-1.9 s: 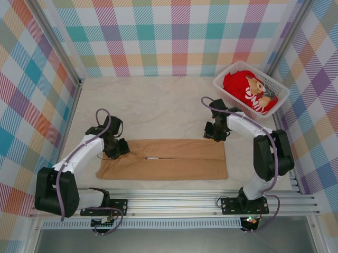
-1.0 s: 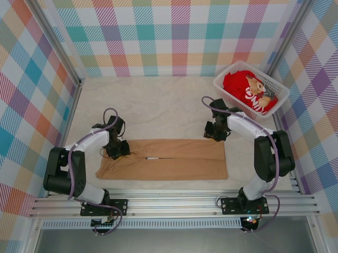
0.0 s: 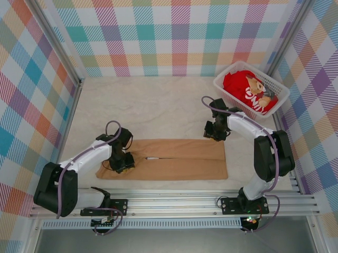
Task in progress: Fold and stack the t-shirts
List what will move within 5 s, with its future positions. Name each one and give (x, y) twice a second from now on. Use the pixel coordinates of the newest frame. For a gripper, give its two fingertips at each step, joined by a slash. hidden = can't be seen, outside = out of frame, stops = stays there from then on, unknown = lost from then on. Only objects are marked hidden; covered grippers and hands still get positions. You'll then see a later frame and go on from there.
brown t-shirt: (164, 160) (164, 160) (164, 160) (164, 160) (164, 160) (164, 160) (164, 160) (164, 160) (164, 161) (169, 151) (174, 141)
robot's left gripper: (126, 170)/(131, 168) (126, 162)/(132, 160) (127, 161)/(133, 159) (129, 163)/(133, 161) (128, 165)/(133, 163) (131, 166)/(132, 166) (134, 165)/(134, 165) (140, 174)/(143, 173) (130, 164)/(135, 161) (119, 171)/(123, 167) (130, 132)/(133, 128)
robot's right gripper: (207, 137)/(210, 138) (207, 137)/(210, 138) (207, 138)/(211, 139) (207, 138)/(211, 139) (207, 138)/(210, 140) (206, 138)/(210, 139) (206, 138)/(210, 139) (206, 138)/(210, 140) (206, 138)/(210, 140) (206, 145)/(208, 146) (214, 145)/(217, 147)

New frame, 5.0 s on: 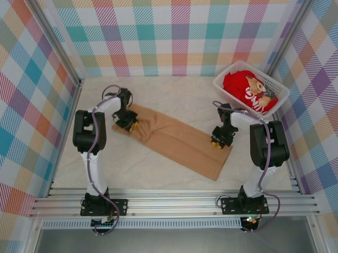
brown t-shirt: (174, 141) (176, 132) (171, 132) (171, 132) (171, 132) (171, 132) (170, 132) (168, 133) (166, 133) (167, 125) (166, 123)
robot's left gripper: (131, 131)/(134, 127) (157, 95)/(159, 91) (138, 93)/(144, 86) (145, 177)/(153, 173) (154, 180)/(158, 177) (156, 176)/(156, 176) (156, 176)/(156, 176) (152, 183)/(152, 183) (148, 171)/(148, 170) (147, 138)/(147, 138) (149, 128)/(149, 128)
robot's right gripper: (214, 145)/(217, 147) (189, 162)/(192, 165) (183, 143)/(190, 148) (195, 171)/(203, 173) (194, 174)/(201, 177) (193, 175)/(199, 177) (191, 175)/(196, 177) (191, 179)/(191, 179) (187, 168)/(187, 168) (183, 134)/(183, 134) (183, 125)/(183, 125)

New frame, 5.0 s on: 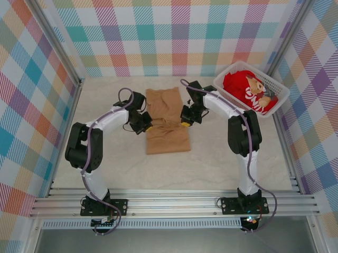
brown t-shirt: (166, 123) (166, 122) (166, 122) (166, 122) (168, 117) (168, 117) (168, 120) (167, 123) (167, 128) (169, 133) (171, 139)
robot's left gripper: (149, 128)/(149, 128) (140, 129)/(148, 123) (145, 158)/(151, 152) (148, 156)/(151, 153) (153, 144)/(153, 144) (152, 144)/(152, 143) (152, 144)/(152, 144) (150, 126)/(150, 126) (148, 163)/(148, 163) (148, 160)/(148, 159) (153, 136)/(153, 136)
robot's right gripper: (183, 125)/(183, 125) (183, 120)/(190, 123) (187, 150)/(194, 154) (183, 146)/(188, 148) (185, 147)/(187, 148) (187, 145)/(192, 147) (187, 142)/(187, 142) (188, 126)/(188, 126) (188, 157)/(188, 157) (191, 160)/(191, 160) (192, 138)/(192, 138)

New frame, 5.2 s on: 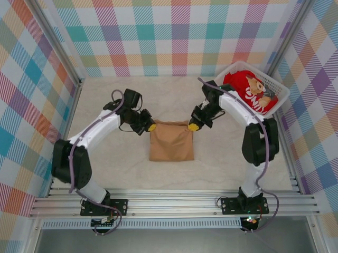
brown t-shirt: (172, 141) (172, 136) (169, 133) (165, 132) (162, 131) (162, 130) (145, 121) (116, 102) (107, 95) stops
robot's left gripper: (154, 127)/(154, 127) (149, 115)/(153, 112) (153, 123)/(156, 120) (151, 127)/(153, 126) (144, 118)/(151, 113) (167, 141)/(175, 138) (151, 134)/(158, 132) (112, 110)/(118, 107) (107, 105)/(114, 104) (112, 96)/(117, 94) (120, 105)/(123, 104)
robot's right gripper: (190, 129)/(190, 129) (185, 112)/(191, 116) (190, 116)/(192, 117) (184, 120)/(186, 121) (185, 115)/(190, 117) (193, 125)/(198, 128) (197, 129)/(202, 132) (199, 131)/(204, 135) (200, 133)/(205, 136) (199, 130)/(204, 134) (200, 133)/(205, 137)

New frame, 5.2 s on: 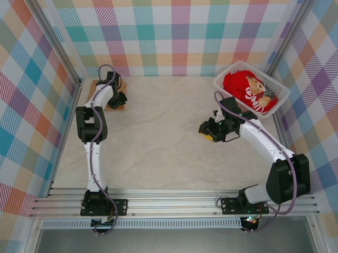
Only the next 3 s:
robot's left gripper: (119, 106)/(121, 105) (108, 105)/(123, 96) (93, 125)/(111, 113) (94, 146)/(114, 142) (98, 131)/(116, 125) (101, 127)/(119, 123) (102, 126)/(120, 123)
robot's right gripper: (200, 133)/(205, 137) (199, 125)/(212, 133) (217, 106)/(235, 113) (232, 134)/(252, 137) (231, 126)/(249, 129) (227, 122)/(245, 124) (225, 121)/(242, 121)

